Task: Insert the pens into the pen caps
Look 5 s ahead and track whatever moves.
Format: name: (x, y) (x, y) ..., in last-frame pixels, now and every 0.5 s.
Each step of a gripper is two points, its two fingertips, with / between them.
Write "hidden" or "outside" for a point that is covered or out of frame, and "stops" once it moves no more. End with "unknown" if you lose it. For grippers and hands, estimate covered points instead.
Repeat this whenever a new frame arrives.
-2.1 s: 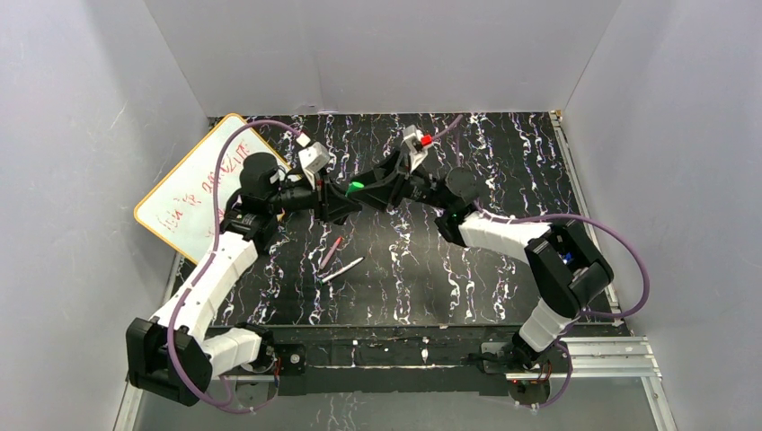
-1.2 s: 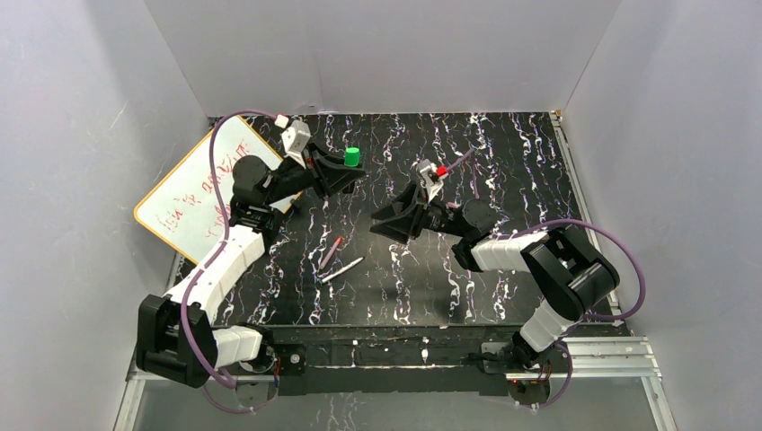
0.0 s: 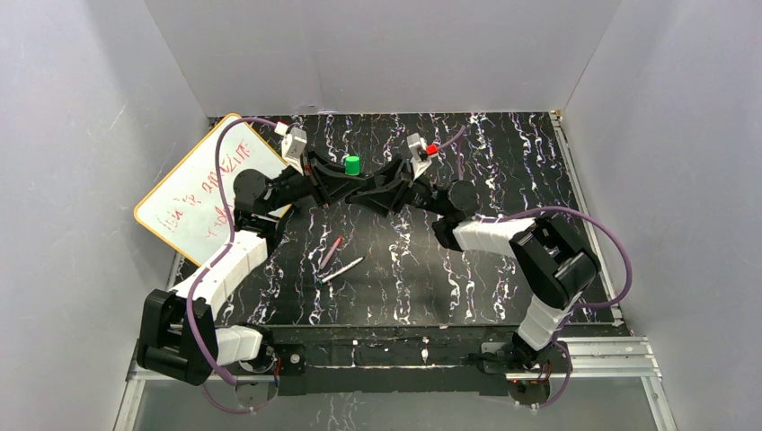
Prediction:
green highlighter cap: (352, 166) (351, 163) (350, 164) (349, 165) (349, 166) (350, 167) (349, 169) (348, 173) (347, 178) stops
black highlighter body: (351, 188) (350, 187) (349, 188) (349, 189) (349, 190) (349, 191) (348, 193) (347, 197) (346, 201) stops
robot's left gripper: (365, 177)/(366, 180) (365, 176)/(366, 179) (364, 178)/(365, 180) (363, 175)/(367, 188) (350, 155)/(355, 168) (353, 157)/(354, 161) (355, 162)/(355, 164) (353, 170)/(353, 172) (351, 174)/(352, 176) stops
robot's right gripper: (351, 197)/(351, 185) (344, 196)/(344, 189) (342, 194)/(341, 191) (341, 194)/(341, 191) (341, 196)/(341, 193) (342, 196)/(341, 193) (341, 198)/(341, 195) (341, 204)/(340, 201) stops

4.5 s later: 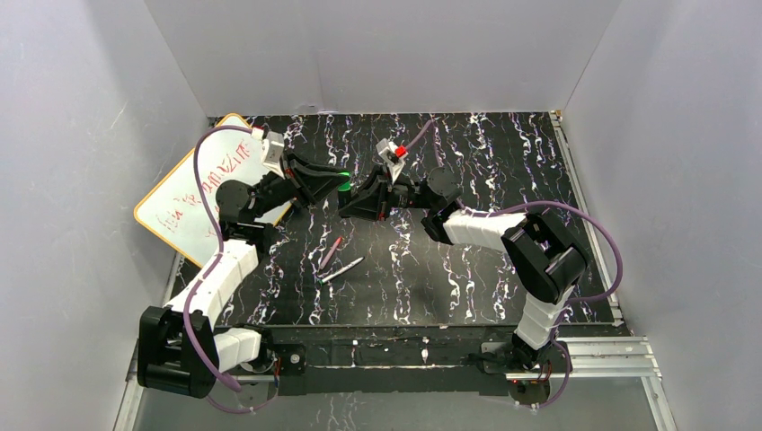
green highlighter cap: (344, 181) (343, 181) (342, 180) (340, 177) (338, 165) (360, 137) (388, 132) (403, 153) (406, 163) (409, 169) (412, 177)
black highlighter body: (344, 204) (343, 204) (342, 203) (340, 200) (338, 187) (358, 160) (387, 154) (407, 172) (410, 182) (412, 188) (413, 194)
robot's left gripper: (349, 177)/(350, 178) (349, 176)/(350, 178) (348, 175)/(349, 177) (346, 175)/(347, 177) (349, 179)/(355, 191) (350, 188)/(361, 206) (336, 196)/(361, 208) (323, 224)/(349, 235) (324, 249)/(338, 255) (325, 253)/(335, 257) (332, 249)/(338, 252)
robot's right gripper: (339, 209)/(339, 206) (339, 208)/(338, 205) (336, 207)/(335, 204) (335, 206)/(335, 202) (334, 192)/(334, 189) (345, 169)/(346, 166) (398, 141)/(401, 141) (405, 181)/(409, 180) (409, 190)/(413, 190) (412, 193)/(417, 192) (412, 193)/(419, 192)

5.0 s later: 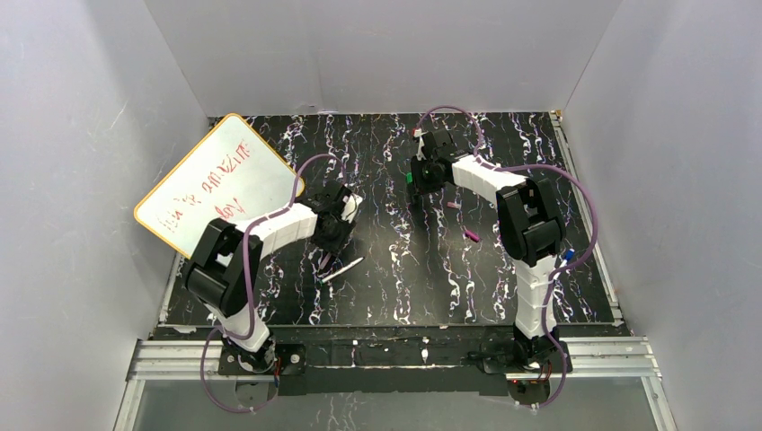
pink pen with red tip: (331, 252) (331, 252) (331, 253) (333, 253) (343, 244) (359, 227) (374, 209) (378, 205) (378, 203) stops
robot's left gripper: (329, 251)/(337, 254) (329, 248)/(339, 252) (324, 257)/(335, 261) (331, 264)/(331, 264) (344, 246)/(344, 247) (371, 218)/(371, 218) (378, 217)/(378, 217) (379, 216)/(379, 216) (381, 213)/(381, 213) (378, 219)/(386, 225) (377, 219)/(386, 225)
robot's right gripper: (412, 193)/(419, 192) (413, 195)/(420, 194) (414, 196)/(421, 195) (415, 193)/(422, 192) (400, 191)/(411, 188) (389, 196)/(396, 191) (384, 195)/(389, 187) (376, 197)/(380, 187) (375, 196)/(376, 193) stops

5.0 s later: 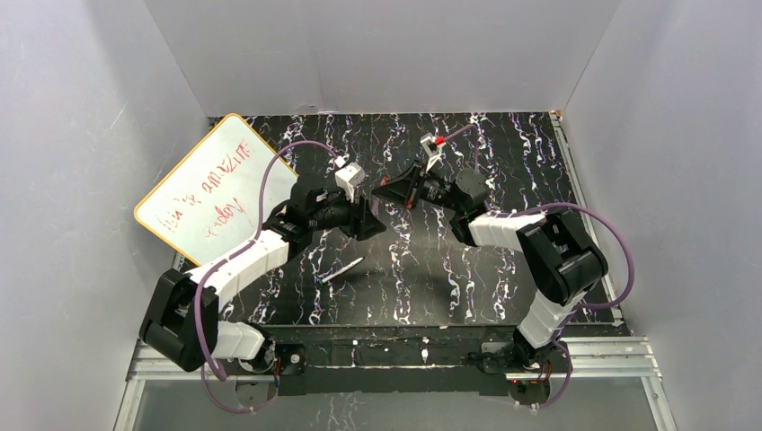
pink pen with red tip: (377, 199) (370, 203) (371, 206) (373, 206) (368, 207) stops
robot's left gripper: (378, 221)/(386, 227) (379, 218)/(382, 221) (380, 219)/(380, 220) (379, 223)/(379, 223) (372, 222)/(373, 223) (368, 223)/(369, 223) stops
robot's right gripper: (373, 189)/(373, 188) (367, 196)/(368, 194) (367, 196)/(367, 195) (384, 187)/(394, 182) (444, 161)/(470, 157) (458, 177)/(481, 173) (449, 164)/(463, 193) (453, 187)/(453, 210) (459, 197)/(457, 210) (456, 195)/(454, 204) (454, 200)/(453, 205)

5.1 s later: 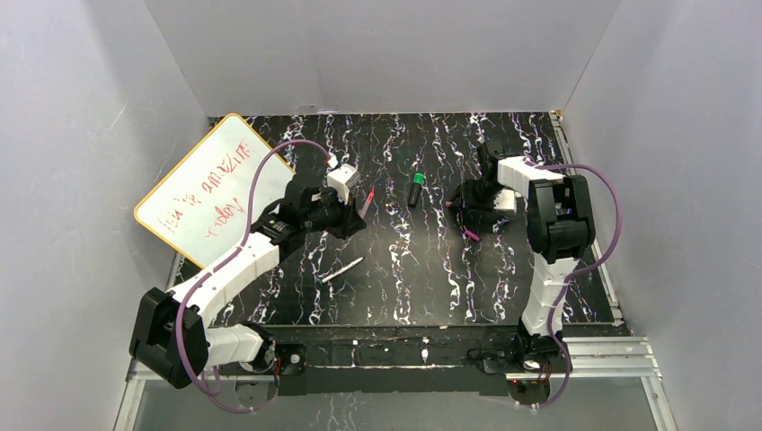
translucent pink pen cap: (451, 204) (445, 206) (423, 187) (396, 163) (384, 169) (379, 175) (377, 181) (374, 187) (375, 185) stops
robot's right gripper: (452, 203)/(451, 208) (449, 206)/(449, 207) (422, 180)/(422, 181) (393, 160)/(393, 160) (382, 167)/(383, 167) (381, 170)/(381, 170) (377, 180)/(378, 180) (375, 185)/(376, 185) (381, 179)/(381, 179) (383, 173)/(384, 173) (378, 179)/(378, 179)

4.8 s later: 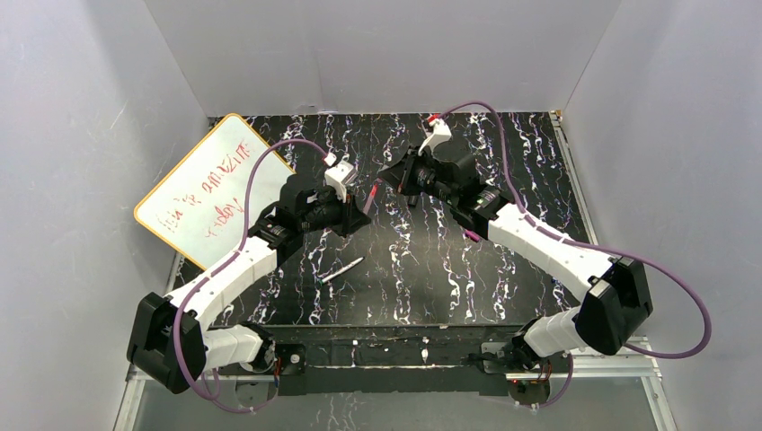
pink pen with red tip: (369, 201) (368, 202) (367, 206) (366, 208) (365, 210) (363, 209) (362, 207) (361, 198) (363, 185) (379, 198) (382, 200)
translucent pink pen cap: (379, 179) (376, 182) (375, 185) (374, 188) (373, 191) (370, 193) (368, 191) (366, 179) (366, 165) (385, 176) (388, 179)
robot's left gripper: (370, 219)/(371, 220) (370, 221)/(371, 221) (368, 223)/(369, 223) (367, 223)/(368, 224) (366, 222)/(367, 222) (364, 221)/(365, 221) (366, 217)/(367, 217) (365, 213)/(366, 214) (368, 198)/(369, 199) (385, 212)/(385, 213) (387, 216)/(387, 217)
robot's right gripper: (382, 174)/(383, 174) (377, 180)/(378, 180) (377, 182)/(377, 182) (376, 187)/(377, 187) (374, 190)/(374, 190) (371, 191)/(371, 191) (368, 189)/(369, 189) (364, 195)/(369, 194) (386, 212)/(412, 202) (404, 184)/(416, 166) (383, 187)/(385, 159)

